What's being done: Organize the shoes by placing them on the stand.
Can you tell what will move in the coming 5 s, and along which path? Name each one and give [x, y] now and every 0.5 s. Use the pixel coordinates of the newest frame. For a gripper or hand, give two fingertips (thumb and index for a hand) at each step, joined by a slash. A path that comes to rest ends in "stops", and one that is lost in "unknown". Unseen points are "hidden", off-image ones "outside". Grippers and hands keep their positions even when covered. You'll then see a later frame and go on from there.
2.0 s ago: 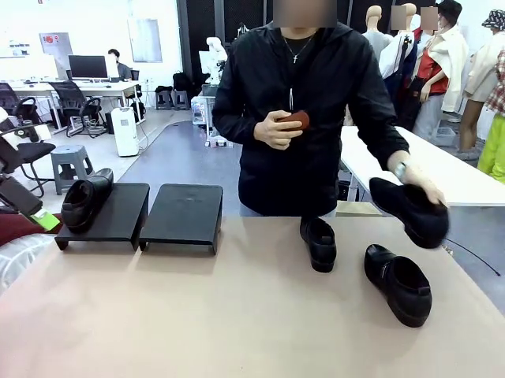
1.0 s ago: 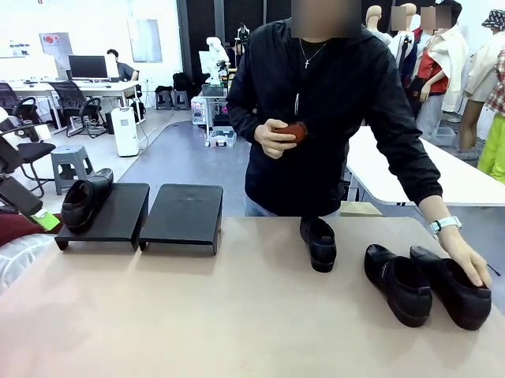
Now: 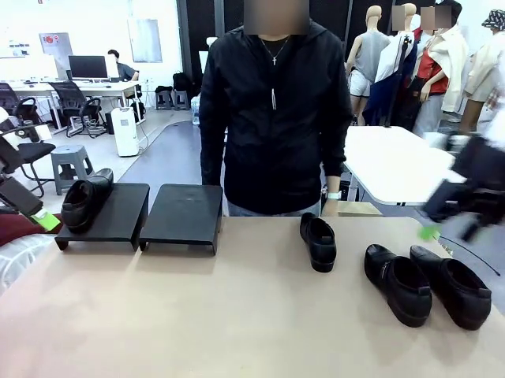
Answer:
black leather shoe: [319, 243] [319, 243] [319, 243] [319, 243] [319, 243] [319, 243] [319, 243] [327, 250] [336, 276] [303, 284] [224, 300]
hand on the right: [322, 223]/[327, 232] [316, 216]/[320, 225] [311, 211]/[315, 220] outside outside outside [333, 212]/[337, 220] outside outside outside outside
robot's right gripper: [452, 240]/[412, 237] [343, 227]/[311, 226] [342, 229]/[309, 228] [320, 229]/[291, 227] [315, 235]/[289, 233] [310, 237]/[297, 236] [308, 236]/[307, 236] [318, 244]/[317, 244] [326, 264]/[325, 264] [280, 273]/[278, 273] [203, 292]/[202, 292]

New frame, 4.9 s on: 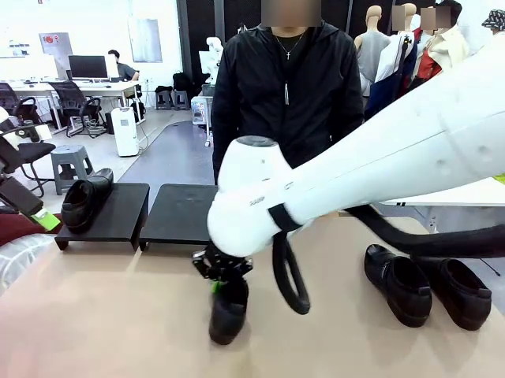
black leather shoe: [229, 302] [211, 297] stops
robot's left gripper: [53, 226]/[42, 220] [53, 226]/[41, 220] [53, 226]/[41, 220] [53, 226]/[41, 220] [53, 226]/[41, 220] [53, 226]/[41, 220] [53, 226]/[41, 220] [53, 226]/[41, 220] [107, 240]/[93, 234] [218, 259]/[188, 259] [205, 273]/[172, 272]
robot's right gripper: [211, 290]/[210, 290] [195, 292]/[193, 291] [202, 284]/[185, 281] [300, 253]/[264, 250] [454, 217]/[433, 195] outside/[487, 212] [503, 233]/[482, 205] stops

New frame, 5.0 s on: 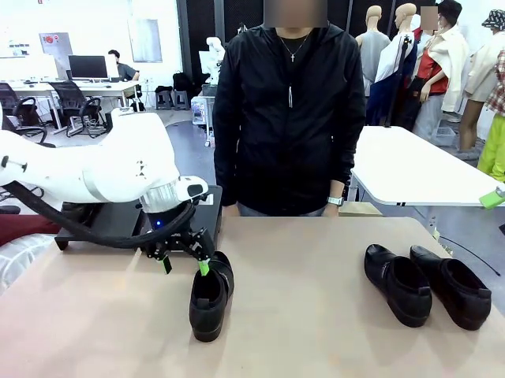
black leather shoe: [211, 297] [211, 297] [210, 297] [204, 298] [201, 296] [184, 270] [160, 239] [139, 205] [118, 171] [120, 179] [122, 186]
hand on the left: [239, 220]/[233, 228] [241, 220]/[235, 228] [243, 219]/[237, 227] [244, 218]/[238, 226] [244, 218]/[238, 226] [236, 216]/[230, 224] [235, 218]/[229, 226] [234, 220]/[229, 228] [234, 222]/[228, 230] [237, 219]/[231, 228] [256, 211]/[249, 217]
hand on the right: [321, 221]/[325, 229] [320, 220]/[324, 228] [317, 219]/[321, 227] [316, 219]/[320, 227] [320, 219]/[324, 227] [331, 216]/[336, 224] [329, 217]/[334, 225] [324, 218]/[329, 226] [320, 218]/[324, 226] [310, 214]/[318, 218] [301, 208]/[309, 215]
robot's left gripper: [205, 273]/[172, 272] [204, 292]/[170, 289] [200, 295]/[179, 293] [190, 294]/[187, 293] [187, 291]/[186, 291] [168, 262]/[166, 262] [143, 249]/[142, 248] [135, 220]/[134, 220] [101, 174]/[99, 174] [106, 183]/[105, 183] [107, 189]/[106, 190]

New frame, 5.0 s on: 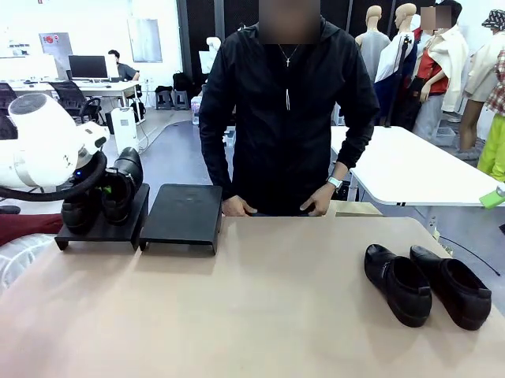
black leather shoe: [122, 186] [122, 201] stops
hand on the left: [256, 211]/[249, 217] [254, 203]/[250, 213] [255, 205]/[252, 214] [258, 212]/[253, 218] [241, 218]/[236, 226] [241, 220]/[235, 228] [240, 220]/[234, 228] [239, 220]/[234, 228] [236, 220]/[230, 228] stops
hand on the right: [301, 208]/[309, 215] [303, 213]/[310, 217] [306, 213]/[313, 218] [311, 217]/[317, 222] [319, 218]/[324, 226] stops
robot's left gripper: [107, 189]/[106, 190] [110, 196]/[103, 197] [115, 182]/[92, 184] [116, 175]/[81, 179] [99, 210]/[84, 220] stops
robot's right gripper: [503, 233]/[482, 204] [503, 233]/[482, 204] [503, 233]/[482, 204] [503, 233]/[482, 204] [503, 233]/[482, 205] [503, 233]/[482, 205] [503, 233]/[482, 205] [503, 233]/[482, 205] [471, 246]/[434, 234] [456, 251]/[416, 245] [445, 262]/[405, 256]

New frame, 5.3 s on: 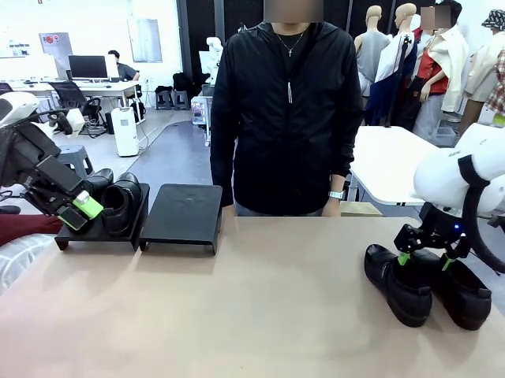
black leather shoe: [399, 285] [399, 285] [399, 285] [399, 285] [397, 284] [410, 261] [407, 256] [341, 268] [242, 289] [224, 308] [226, 313]
robot's right gripper: [440, 269]/[402, 263] [438, 272]/[400, 266] [434, 281]/[397, 274] [426, 285]/[406, 282] [417, 283]/[416, 283] [428, 266]/[426, 265] [444, 260]/[442, 259] [355, 267]/[353, 267] [246, 289]/[244, 288] [238, 314]/[236, 313] [250, 284]/[230, 276]

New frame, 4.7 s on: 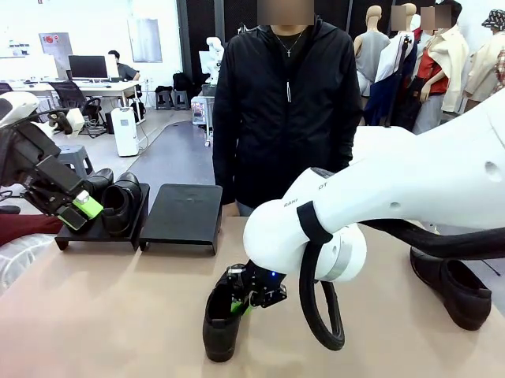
robot's left gripper: [97, 213]/[83, 223] [97, 213]/[83, 223] [97, 213]/[83, 223] [97, 213]/[83, 223] [97, 213]/[83, 223] [97, 213]/[83, 223] [191, 218]/[152, 231] [263, 274]/[216, 278] [269, 275]/[222, 281] [284, 303]/[238, 309] [279, 302]/[236, 309]
robot's right gripper: [241, 312]/[233, 308] [291, 261]/[263, 249] [480, 261]/[449, 246] outside outside/[502, 234] stops

